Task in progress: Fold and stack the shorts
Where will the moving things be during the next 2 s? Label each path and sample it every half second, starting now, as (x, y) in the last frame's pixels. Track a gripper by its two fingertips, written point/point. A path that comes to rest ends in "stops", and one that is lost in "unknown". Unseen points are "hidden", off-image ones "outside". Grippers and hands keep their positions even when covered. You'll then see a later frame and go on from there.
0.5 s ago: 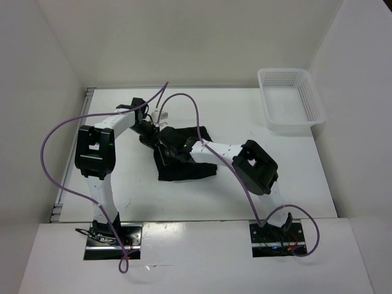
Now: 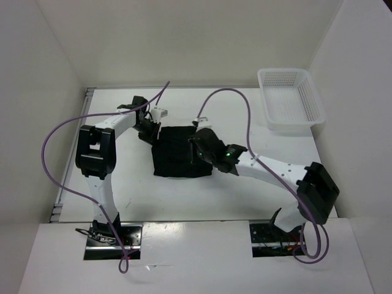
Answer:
robot's left gripper: (156, 146)/(156, 146) (149, 139)/(160, 144) (115, 106)/(134, 109) (80, 135)/(101, 130) (82, 136)/(102, 130)
robot's right gripper: (188, 155)/(191, 154) (206, 153)/(224, 156) (238, 149)/(257, 154) (271, 134)/(292, 143) (277, 135)/(298, 145)

